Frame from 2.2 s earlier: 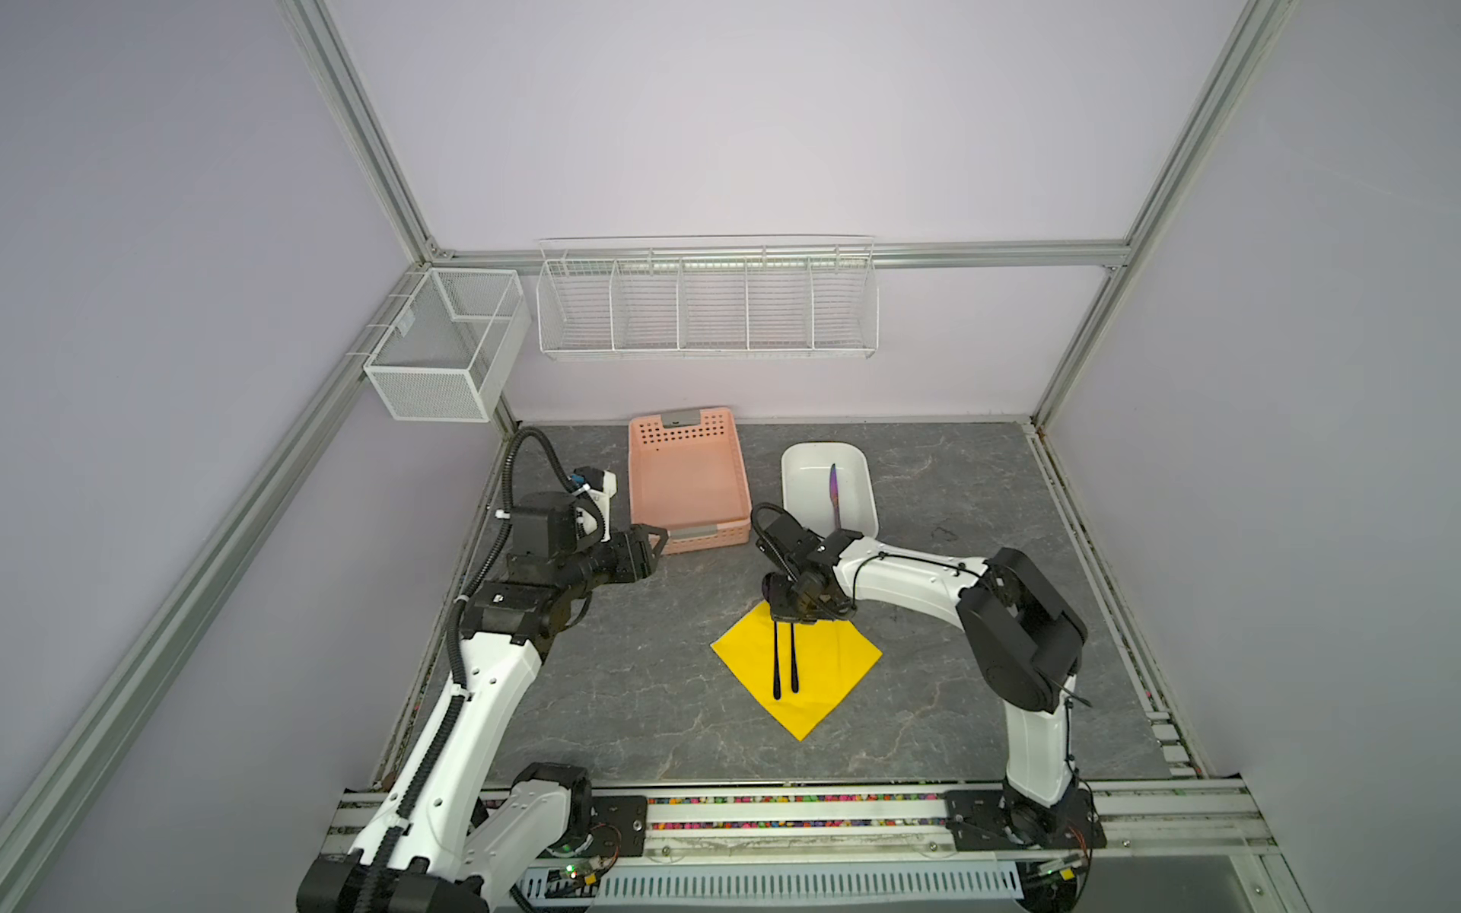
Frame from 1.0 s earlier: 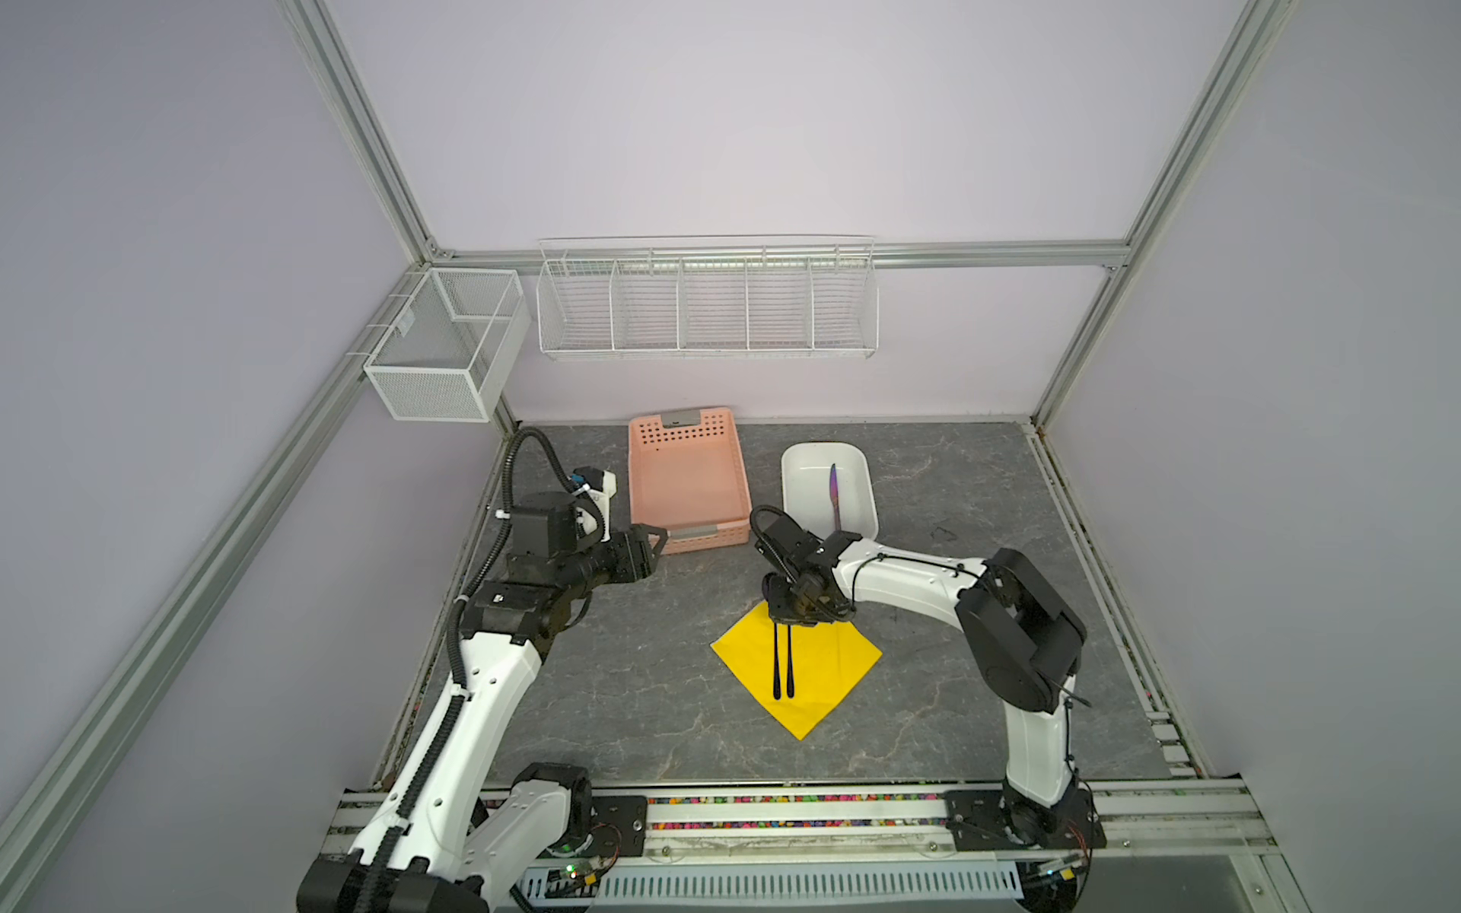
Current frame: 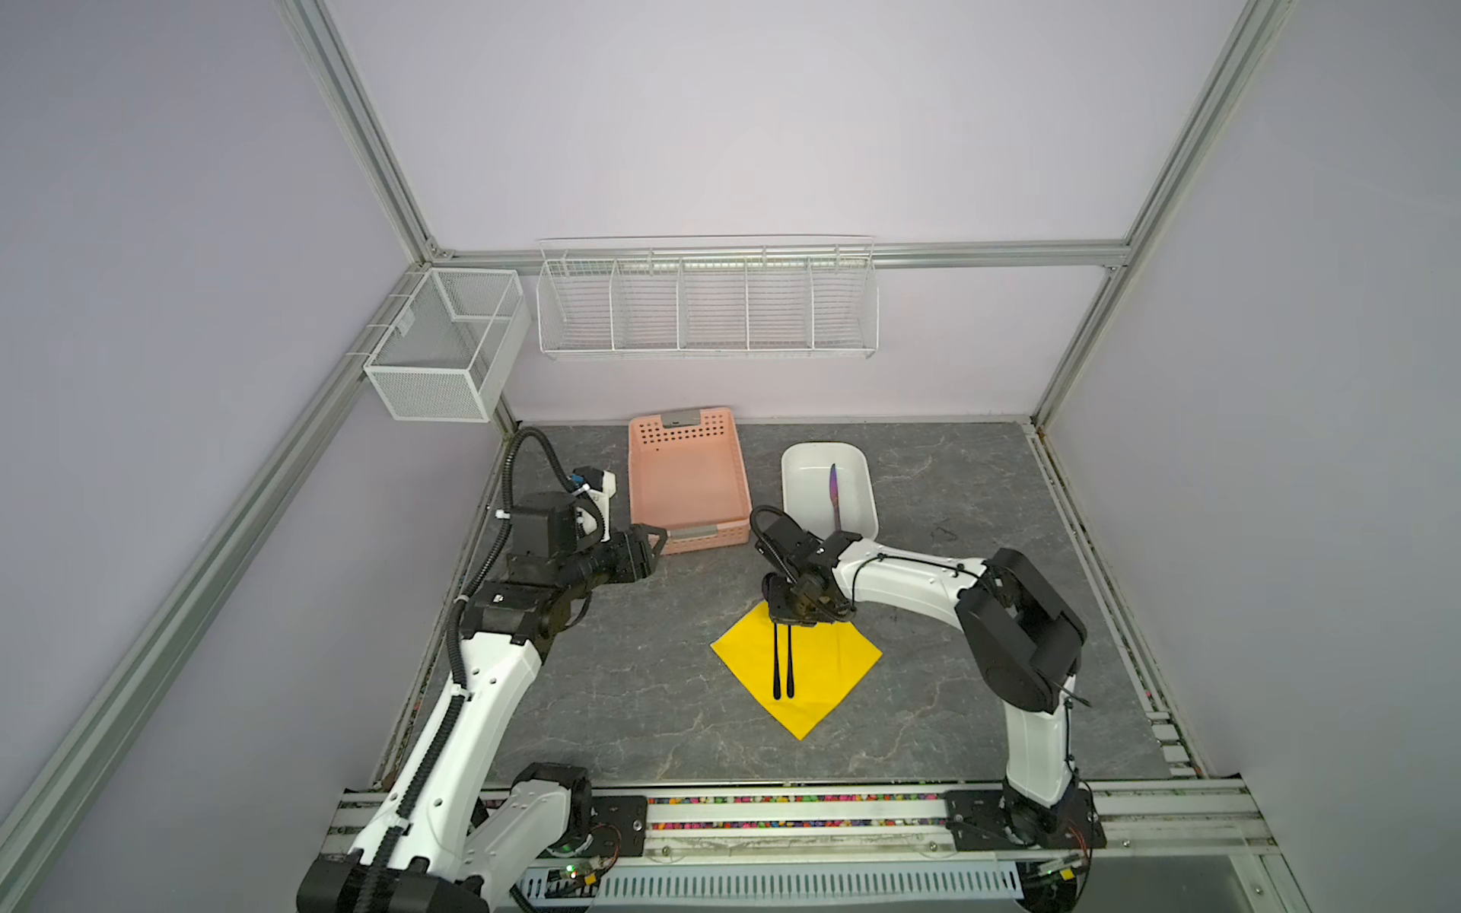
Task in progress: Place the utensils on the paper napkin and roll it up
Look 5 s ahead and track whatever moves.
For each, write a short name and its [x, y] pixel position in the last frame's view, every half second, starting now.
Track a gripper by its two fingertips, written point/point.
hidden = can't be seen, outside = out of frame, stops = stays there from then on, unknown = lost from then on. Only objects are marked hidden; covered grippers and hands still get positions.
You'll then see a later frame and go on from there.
robot's right gripper: [787, 616]/[790, 616] [786, 616]/[793, 617] [788, 601]/[796, 602] [804, 547]/[813, 548] [833, 517]/[841, 519] [839, 507]/[847, 508] [834, 506]/[842, 507] [834, 509]/[842, 510] [835, 510]/[841, 511] [835, 510]/[837, 511] [842, 499]/[843, 499]

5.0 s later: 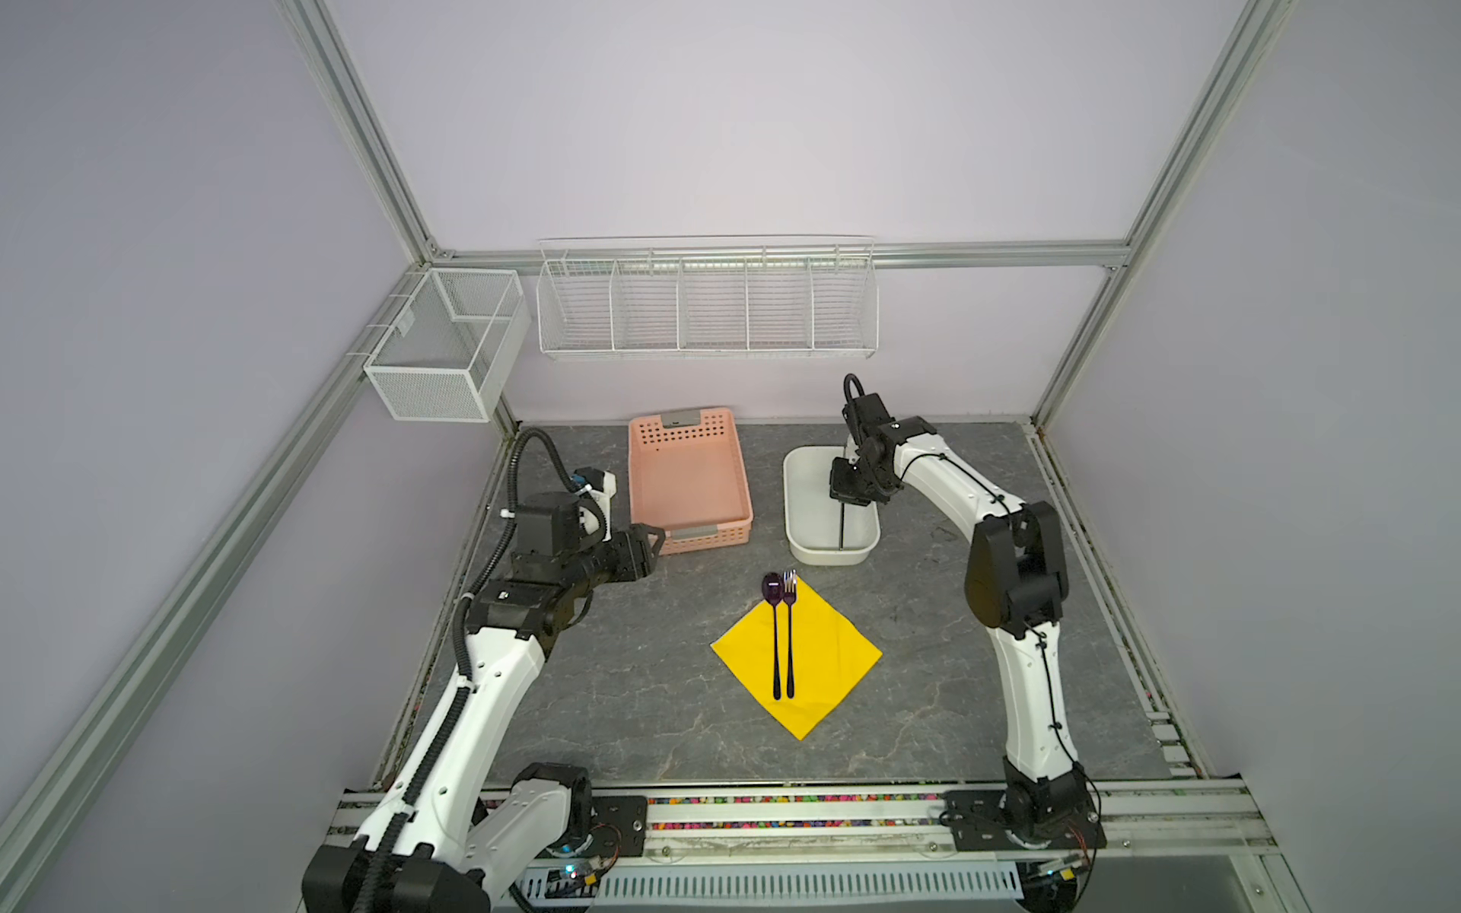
iridescent knife: [842, 507] [836, 498] [829, 479] [825, 462] [831, 454] [831, 454] [818, 443] [806, 444] stops
robot's left gripper: [626, 537]/[661, 534] [660, 522]/[691, 520] [739, 521]/[763, 524] [798, 514]/[817, 531] [827, 526]/[834, 541] [833, 535]/[834, 537] [823, 523]/[824, 525] [805, 510]/[806, 511] stops
robot's right gripper: [842, 499]/[843, 499] [836, 490]/[837, 490] [829, 477]/[830, 477] [821, 472]/[821, 472] [827, 465]/[827, 464] [826, 468]/[826, 467] [830, 472]/[840, 463] [810, 489]/[831, 489] [790, 482]/[806, 482] stops

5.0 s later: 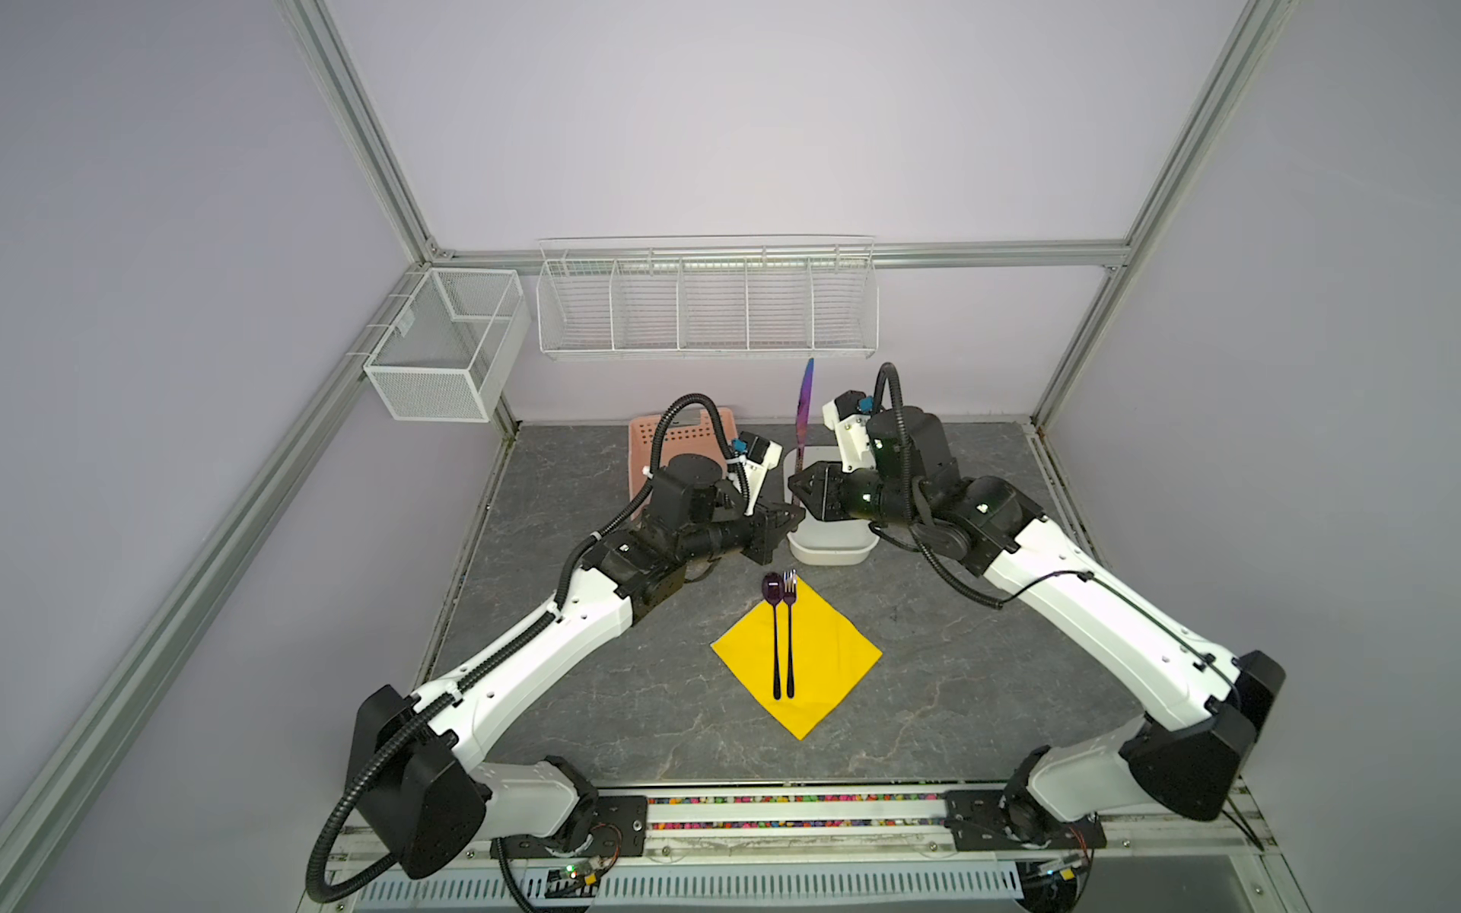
iridescent knife: [801, 445] [806, 445] [810, 445] [828, 483] [836, 528] [831, 586] [818, 626] [806, 641] stops
robot's left gripper: [800, 512]/[802, 512] [800, 512]/[801, 512] [795, 507]/[805, 512] [767, 497]/[780, 502] [702, 486]/[715, 488] [679, 496]/[692, 499] [676, 511]/[690, 514] stops
robot's right gripper: [789, 482]/[799, 482] [792, 479]/[798, 479] [796, 481]/[801, 481] [814, 505]/[819, 505] [836, 558]/[841, 558] [824, 608]/[829, 608] [811, 638]/[816, 639] [803, 659]/[808, 659] stops

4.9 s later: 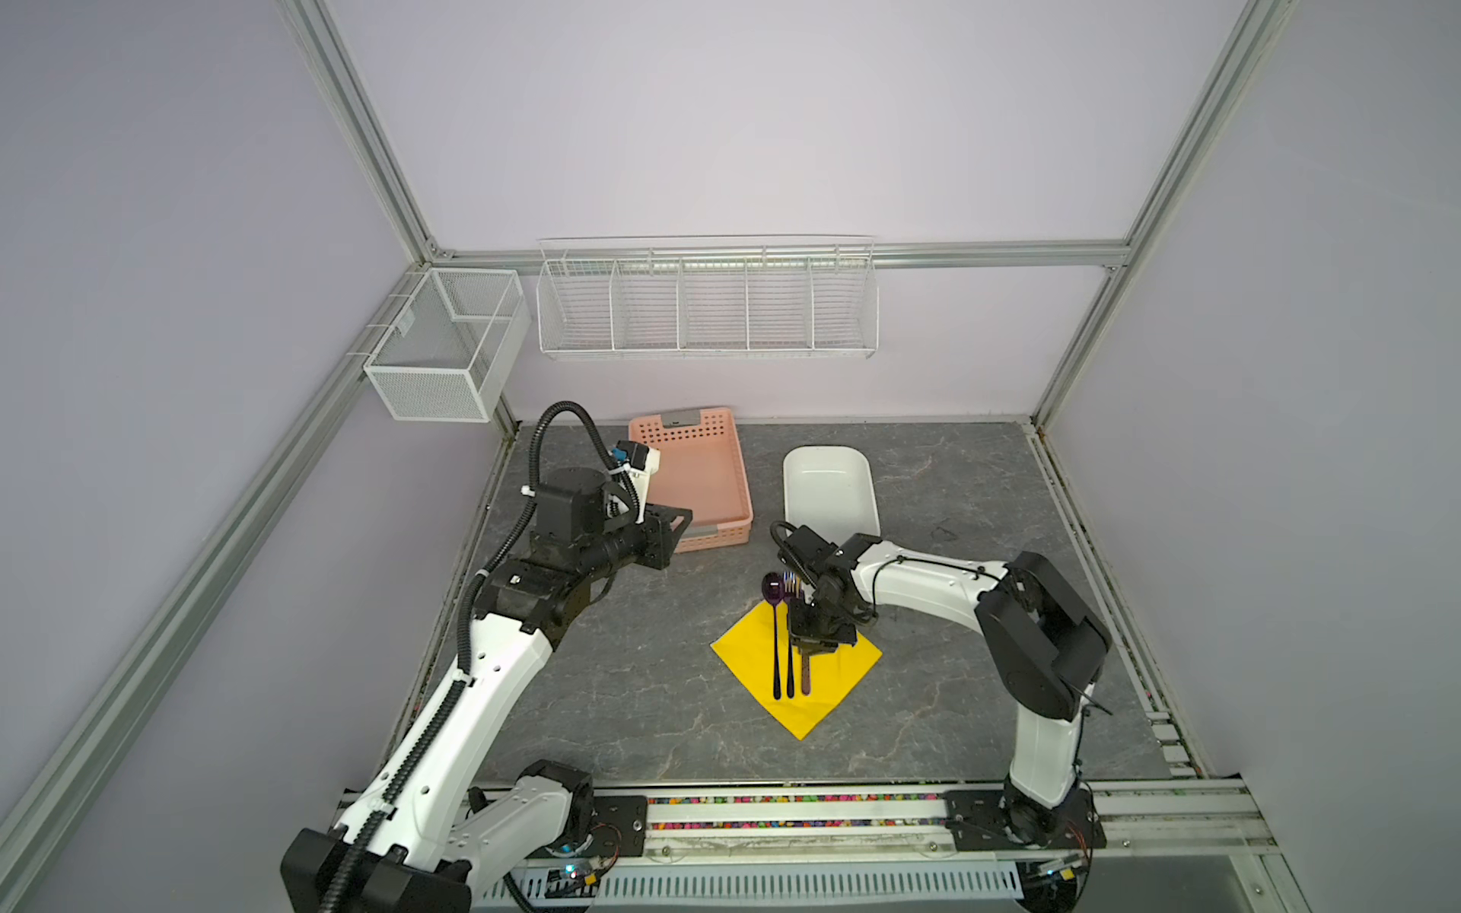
robot's left gripper: [675, 512]/[689, 514] [675, 512]/[689, 514] [675, 512]/[688, 514] [675, 512]/[688, 514] [678, 514]/[691, 517] [703, 520]/[714, 521] [722, 530]/[733, 531] [708, 572]/[720, 572] [704, 607]/[715, 607] [734, 652]/[742, 651] [766, 686]/[774, 685]
robot's right gripper: [802, 650]/[806, 651] [802, 651]/[807, 651] [800, 651]/[808, 651] [797, 650]/[811, 652] [806, 620]/[825, 621] [805, 645]/[818, 636] [802, 729]/[805, 696] [800, 734]/[800, 702] [796, 710]/[796, 695] [803, 691]/[803, 687] [803, 682]/[804, 678]

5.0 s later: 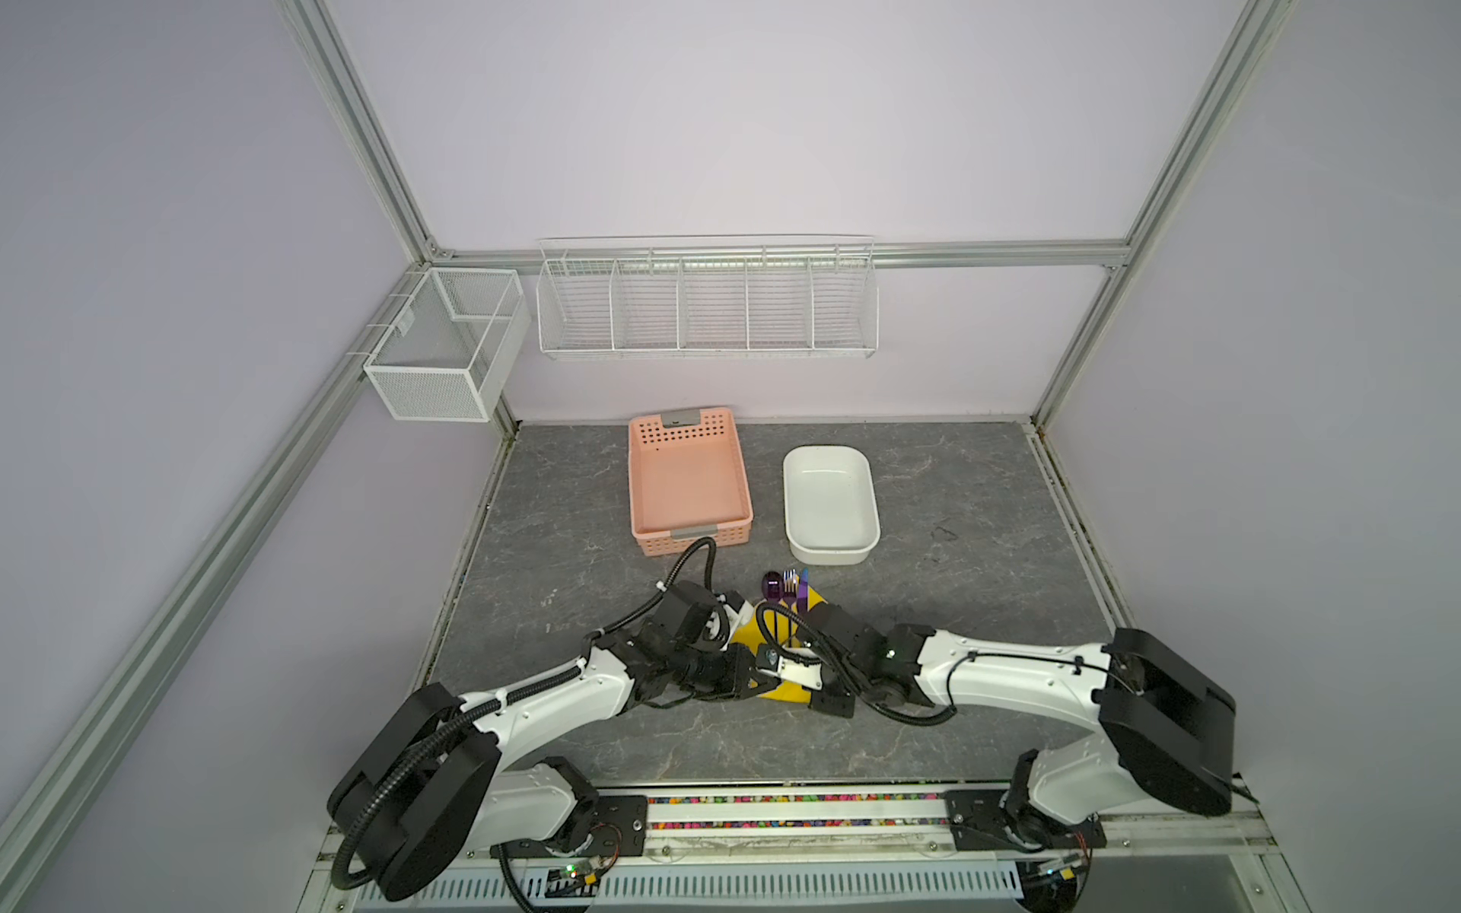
robot's left gripper: [766, 686]/[774, 685] [773, 698]/[779, 696] [775, 702]/[782, 700] [783, 690]/[789, 688] [787, 680]/[791, 679] stops
robot's right gripper: [803, 682]/[804, 678] [794, 675]/[794, 671] [792, 677]/[797, 662] [816, 660]/[827, 650] [813, 693]/[816, 693] [805, 689]/[806, 689] [811, 673]/[812, 673] [847, 656]/[850, 657] [870, 648]/[886, 655] [872, 649]/[889, 658] [835, 648]/[848, 654]

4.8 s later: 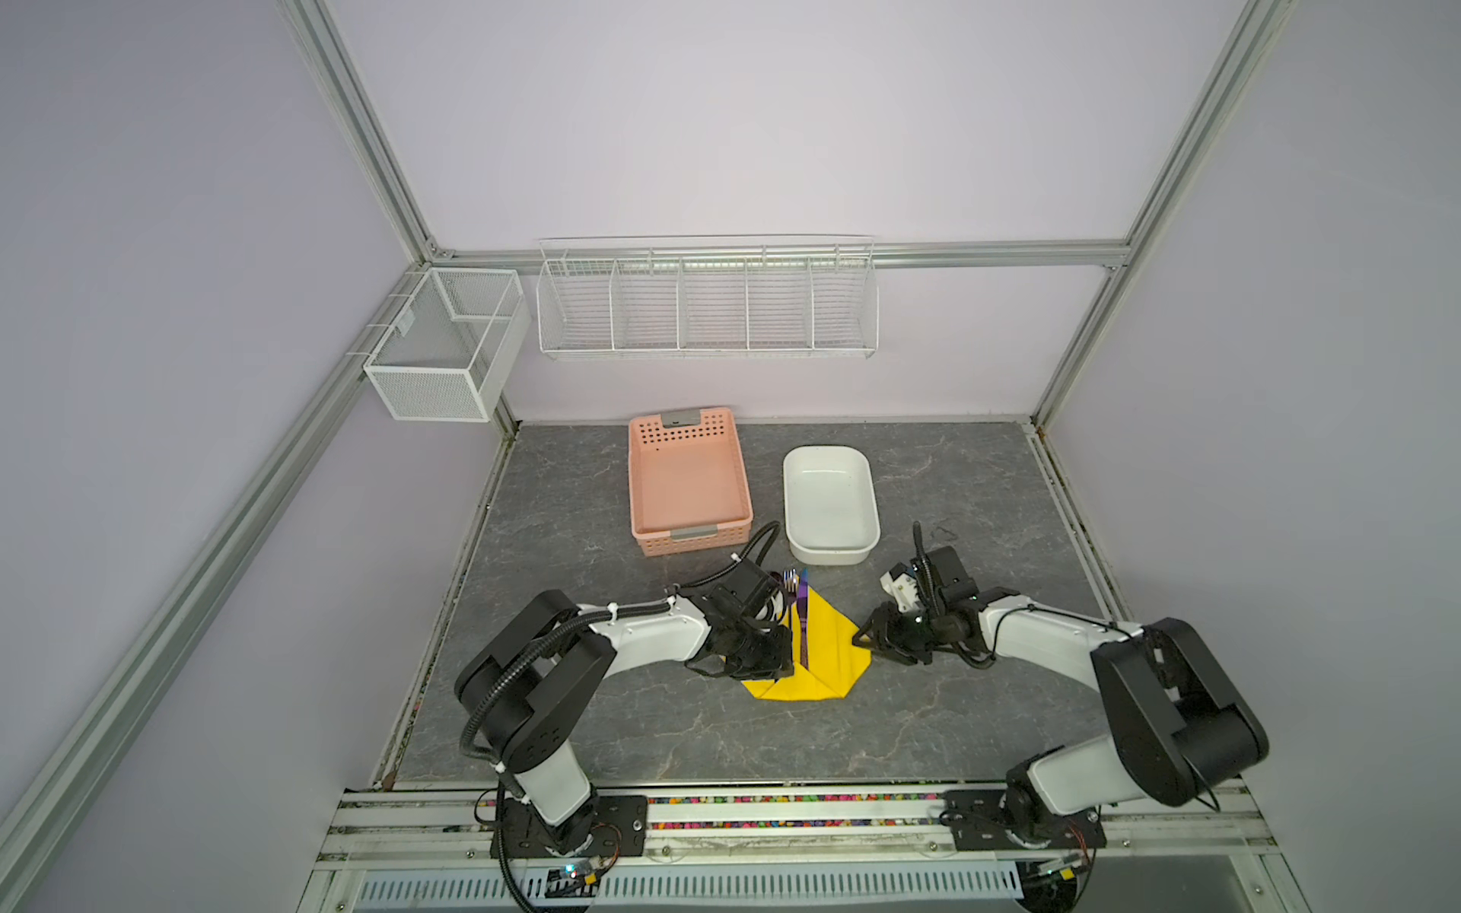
robot's right gripper: [853, 643]/[867, 650] [829, 652]/[842, 659] [848, 641]/[856, 645] [844, 636]/[854, 641] [856, 649]/[869, 654] [855, 653]/[867, 658] [862, 650]/[866, 652] [837, 638]/[838, 639] [804, 643]/[805, 643] [780, 631]/[780, 632] [769, 641]/[770, 642]

